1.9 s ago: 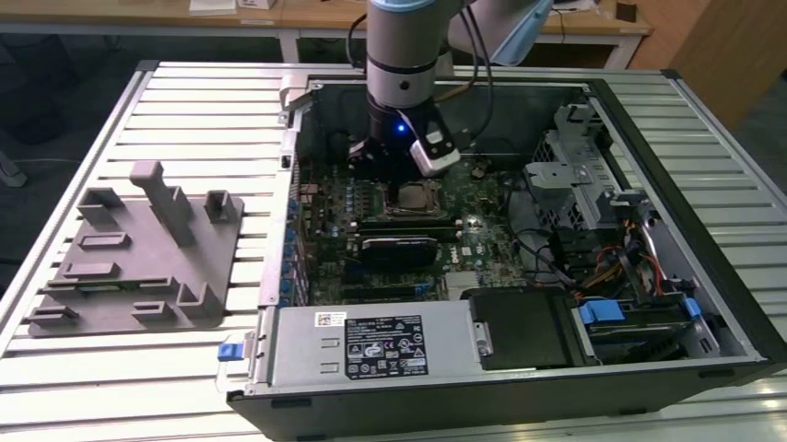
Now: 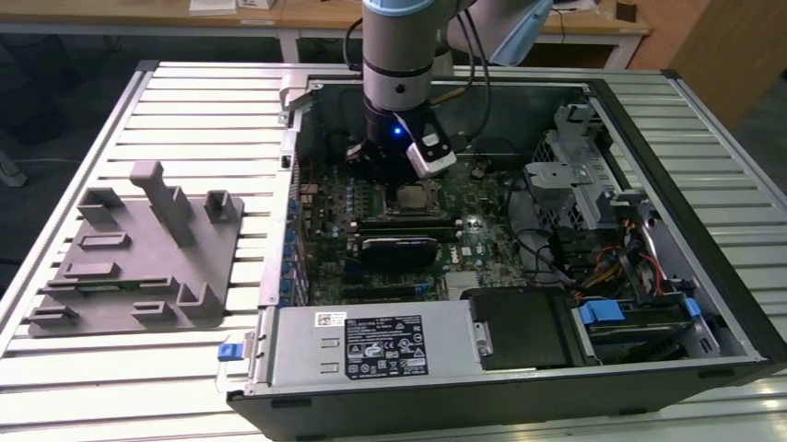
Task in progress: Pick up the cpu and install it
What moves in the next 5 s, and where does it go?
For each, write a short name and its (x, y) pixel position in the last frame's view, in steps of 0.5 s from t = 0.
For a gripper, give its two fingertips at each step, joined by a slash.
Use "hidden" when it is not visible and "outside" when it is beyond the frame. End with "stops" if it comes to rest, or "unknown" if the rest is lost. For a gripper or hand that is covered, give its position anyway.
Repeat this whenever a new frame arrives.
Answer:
gripper: (391, 203)/(390, 203) (390, 202)/(390, 202) (391, 199)/(390, 199) (391, 195)/(391, 195) (392, 189)/(391, 189) (392, 185)/(392, 185) (393, 184)/(393, 184) (400, 184)/(400, 184) (408, 184)/(407, 184) (414, 184)/(413, 184) (415, 182)/(414, 182)

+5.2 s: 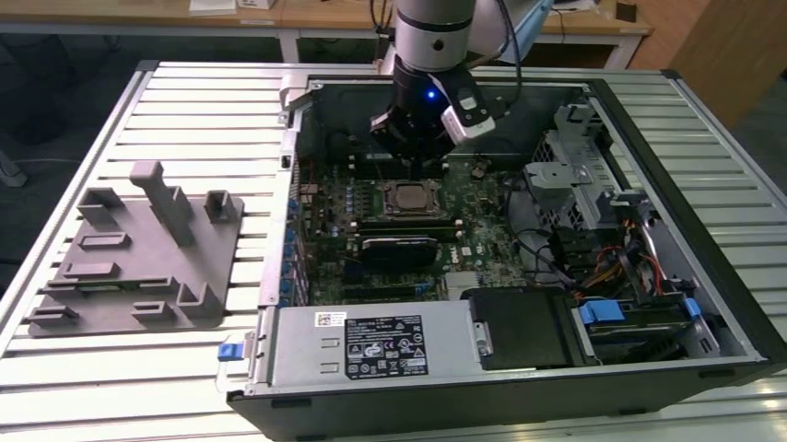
gripper: (415, 180)/(414, 180) (415, 178)/(415, 178) (415, 178)/(415, 178) (415, 178)/(415, 178) (415, 177)/(415, 177) (415, 177)/(414, 177) (407, 178)/(406, 178) (396, 178)/(395, 178) (385, 178)/(384, 178) (373, 179)/(373, 179) (367, 177)/(366, 177)

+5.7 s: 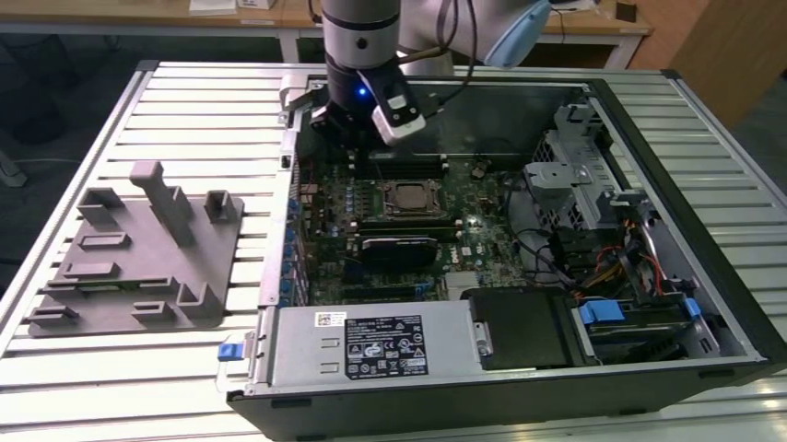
thin metal CPU socket lever: (373, 168) (374, 168) (375, 167) (379, 167) (387, 168) (395, 169) (403, 170) stops
gripper: (364, 170)/(363, 170) (362, 162)/(362, 162) (362, 158)/(362, 158) (362, 158)/(362, 158) (368, 158)/(368, 158) (378, 158)/(378, 158) (390, 157)/(389, 157) (396, 157)/(396, 157) stops

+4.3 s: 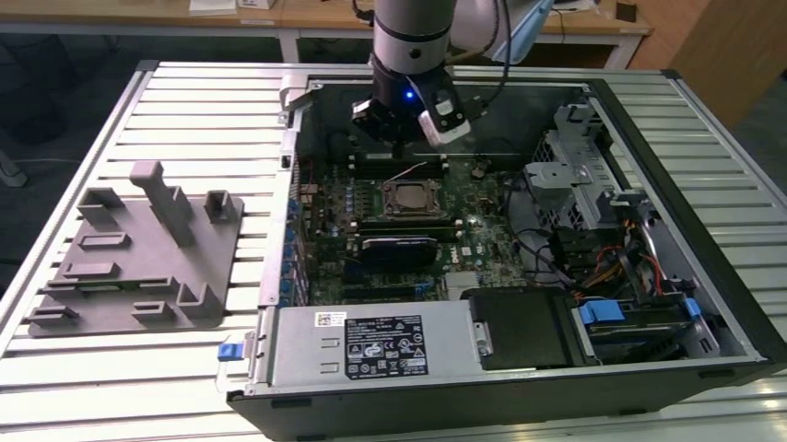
gripper: (398, 158)/(397, 158) (400, 160)/(400, 160) (401, 163)/(400, 163) (401, 167)/(400, 167) (403, 169)/(403, 169) stops

